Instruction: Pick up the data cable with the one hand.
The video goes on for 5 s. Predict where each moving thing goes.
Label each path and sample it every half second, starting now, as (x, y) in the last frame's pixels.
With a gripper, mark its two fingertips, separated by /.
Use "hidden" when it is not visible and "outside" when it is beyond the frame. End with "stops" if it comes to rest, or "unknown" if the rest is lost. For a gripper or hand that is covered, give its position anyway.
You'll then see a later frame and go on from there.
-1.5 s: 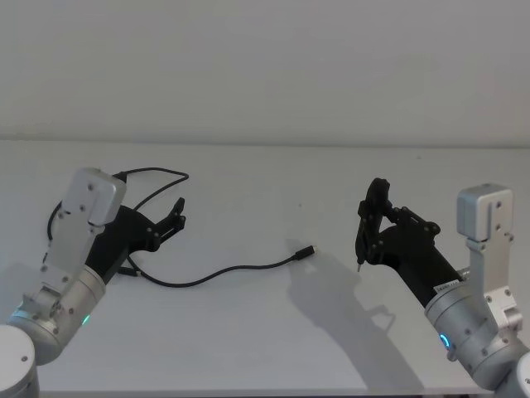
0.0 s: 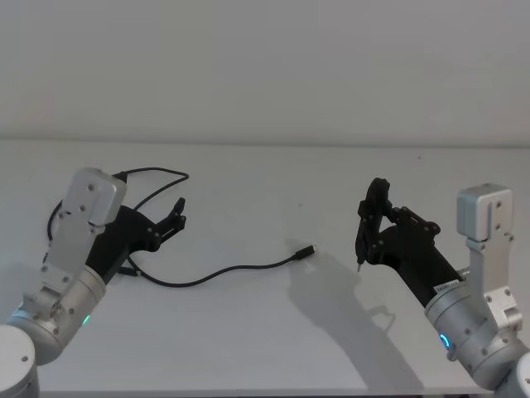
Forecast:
left gripper: (124, 173)/(182, 200) (132, 172)/(189, 200) (141, 170)/(196, 201) (162, 178)/(205, 218) (183, 193)/(215, 237) (200, 206)/(227, 252) (216, 220)/(239, 265) (224, 232)/(247, 273) (225, 241)/(250, 280) (227, 249)/(252, 287) (232, 255)/(254, 288)

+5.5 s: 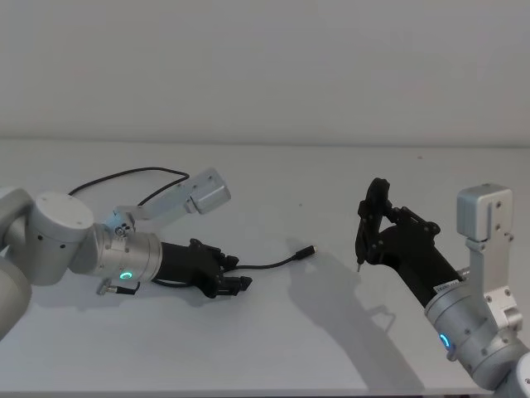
black test pen: (370, 219) (370, 219) (370, 219) (369, 202) (366, 185) (358, 186) (351, 194) (348, 201) (346, 206) stops
left gripper: (238, 261)/(251, 281) (241, 268)/(246, 276) (242, 269)/(244, 274) (242, 266)/(245, 271) (243, 268)/(244, 274) (243, 270)/(244, 276) (243, 273)/(244, 279) stops
right gripper: (363, 204)/(381, 198) (363, 204)/(381, 198) (363, 204)/(381, 198) (362, 187)/(381, 182) (359, 169)/(379, 165) (353, 170)/(372, 166) (346, 177)/(365, 173) (342, 183)/(361, 180) (341, 188)/(359, 185) stops

